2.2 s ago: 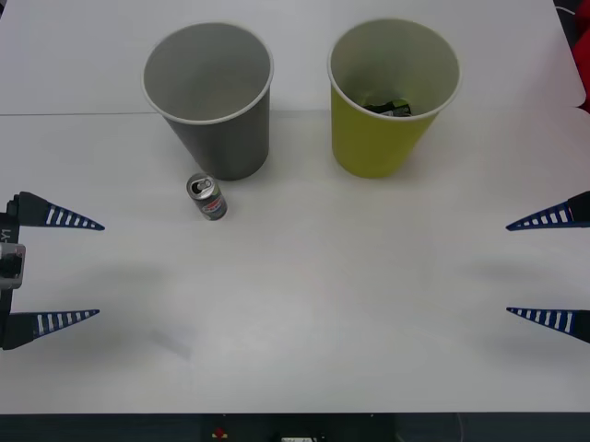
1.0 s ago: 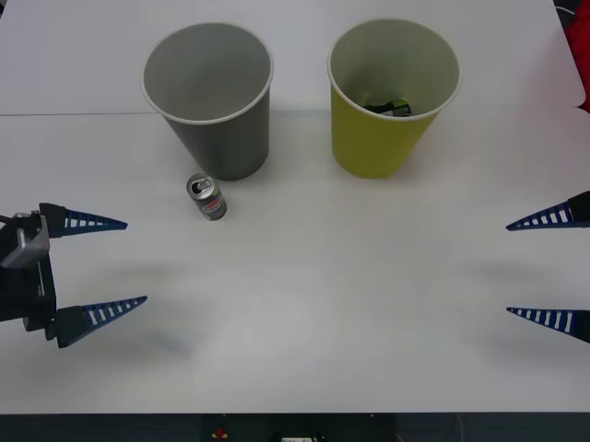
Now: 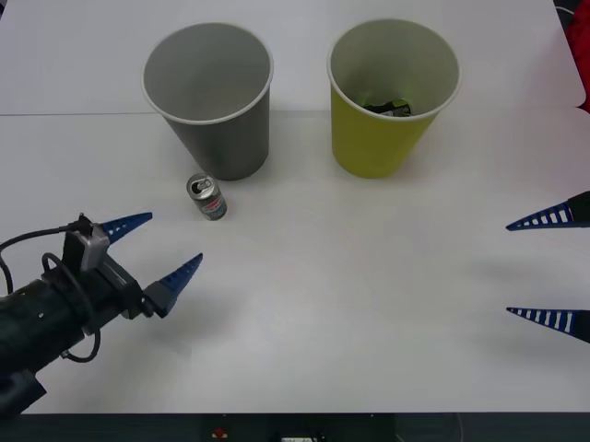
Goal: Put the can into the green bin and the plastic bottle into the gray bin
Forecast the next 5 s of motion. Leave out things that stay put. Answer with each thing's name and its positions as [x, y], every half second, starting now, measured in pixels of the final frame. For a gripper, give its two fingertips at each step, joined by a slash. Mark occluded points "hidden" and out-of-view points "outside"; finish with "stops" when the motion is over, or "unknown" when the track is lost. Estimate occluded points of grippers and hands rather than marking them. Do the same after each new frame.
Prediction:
black Pepsi can: [206, 197] [206, 197] [206, 197] [206, 197] [206, 197] [206, 197] [206, 197] [209, 193] [208, 204] [194, 224] [184, 210]
robot's left gripper: [198, 256]/[152, 218] [200, 246]/[146, 225] [199, 237]/[143, 229] [212, 229]/[158, 221] [231, 213]/[180, 204] [240, 199]/[190, 190] [242, 192]/[193, 184] [227, 188]/[211, 186] [222, 195]/[219, 195] [209, 223]/[205, 221] [186, 234]/[183, 230]

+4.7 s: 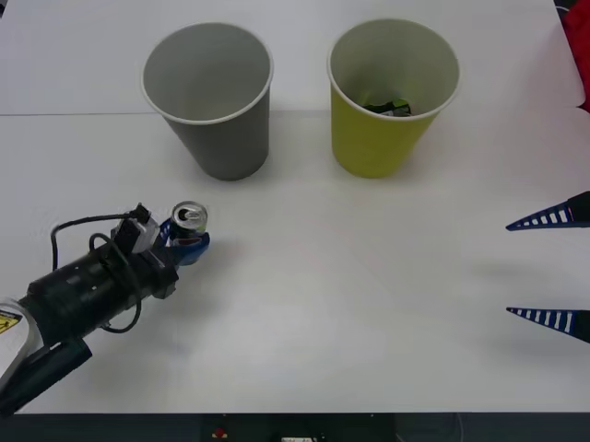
black Pepsi can: [188, 231] [181, 199] [175, 167] [174, 132] [250, 61] [343, 33] [396, 26] [403, 37] [380, 86] [372, 90] [372, 89]
robot's left gripper: [203, 228]/[200, 225] [181, 232]/[178, 228] [172, 200]/[170, 196] [193, 143]/[191, 138] [265, 72]/[263, 69] [357, 36]/[355, 33] [408, 24]/[405, 21] [407, 40]/[405, 37] [424, 61]/[395, 26] [431, 67]/[393, 14] [356, 82]/[328, 20]

